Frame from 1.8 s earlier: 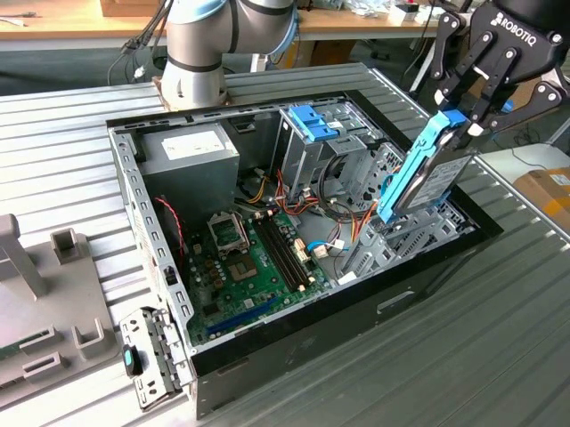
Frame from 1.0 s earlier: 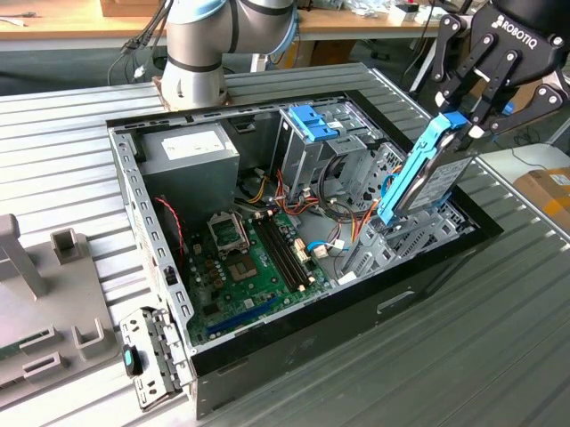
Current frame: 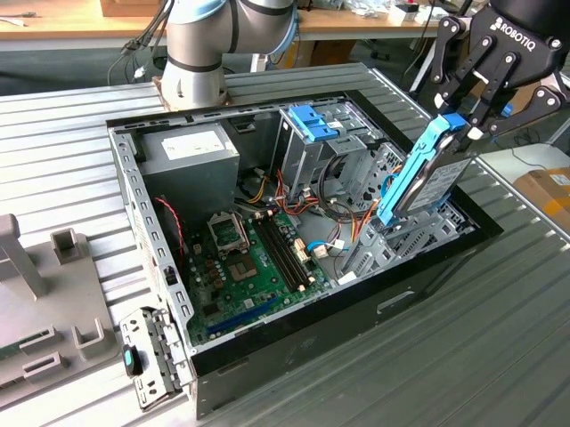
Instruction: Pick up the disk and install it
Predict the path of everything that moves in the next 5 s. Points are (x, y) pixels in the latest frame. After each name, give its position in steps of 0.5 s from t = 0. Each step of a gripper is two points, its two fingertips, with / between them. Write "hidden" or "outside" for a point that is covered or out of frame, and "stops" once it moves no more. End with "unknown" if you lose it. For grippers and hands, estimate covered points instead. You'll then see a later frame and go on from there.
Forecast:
hard disk in blue caddy: (438, 167) (438, 167) (438, 167) (436, 169) (436, 170) (436, 171) (435, 172) (433, 174) (432, 176) (429, 180) (422, 190)
gripper: (438, 129)/(455, 146) (438, 130)/(455, 146) (438, 130)/(455, 146) (437, 131)/(454, 147) (436, 132)/(453, 149) (436, 134)/(453, 150) (435, 135)/(451, 152) (433, 137)/(450, 154) (431, 141)/(447, 157) (430, 142)/(446, 159) (426, 148)/(442, 165)

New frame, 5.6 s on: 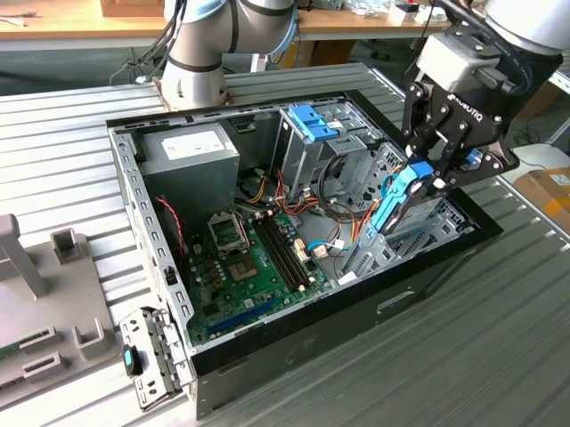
hard disk in blue caddy: (413, 203) (410, 209) (407, 213) (404, 216) (394, 231) (388, 239) stops
gripper: (411, 172)/(425, 189) (406, 181)/(420, 197) (402, 186)/(416, 201) (400, 189)/(413, 205) (399, 187)/(415, 207) (398, 187)/(416, 207) (398, 187)/(416, 208) (398, 187)/(416, 208) (402, 186)/(419, 206) (407, 184)/(424, 204) (409, 184)/(426, 204)

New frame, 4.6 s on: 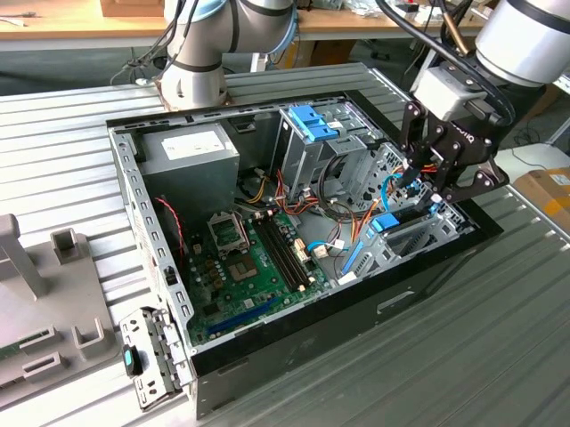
gripper: (407, 184)/(424, 204) (410, 183)/(427, 203) (413, 182)/(431, 202) (413, 182)/(431, 202) (414, 182)/(431, 201) (414, 182)/(431, 201) (414, 180)/(432, 199) (415, 177)/(434, 196) (422, 175)/(440, 193) (427, 172)/(446, 190) (426, 171)/(445, 189)

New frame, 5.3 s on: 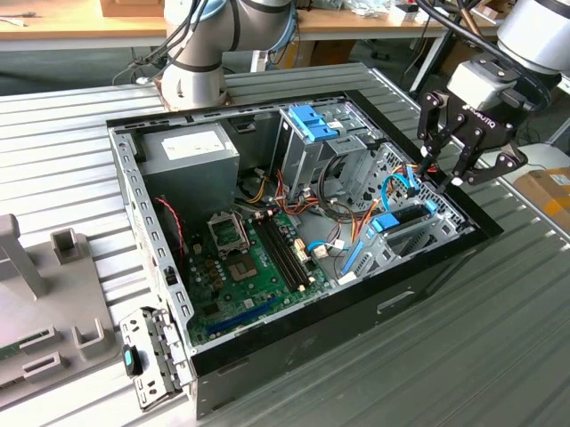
gripper: (425, 170)/(444, 188) (425, 170)/(444, 187) (425, 169)/(444, 187) (425, 170)/(444, 187) (425, 170)/(444, 187) (425, 169)/(444, 187) (430, 168)/(450, 185) (433, 167)/(453, 184) (437, 167)/(458, 182) (434, 169)/(455, 183) (432, 167)/(452, 181)

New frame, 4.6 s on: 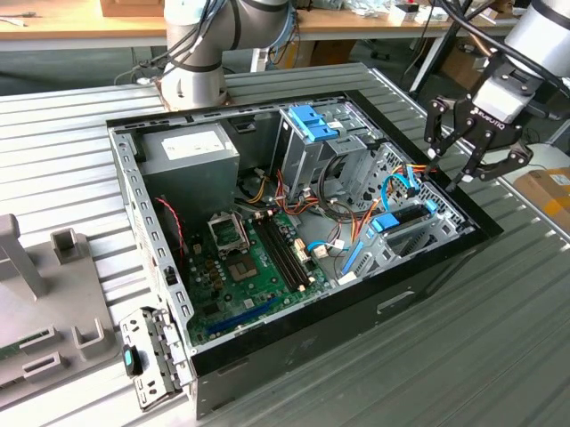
gripper: (433, 169)/(454, 183) (432, 166)/(453, 180) (433, 166)/(453, 180) (437, 169)/(449, 178) (441, 173)/(444, 175) (443, 170)/(445, 172) stops

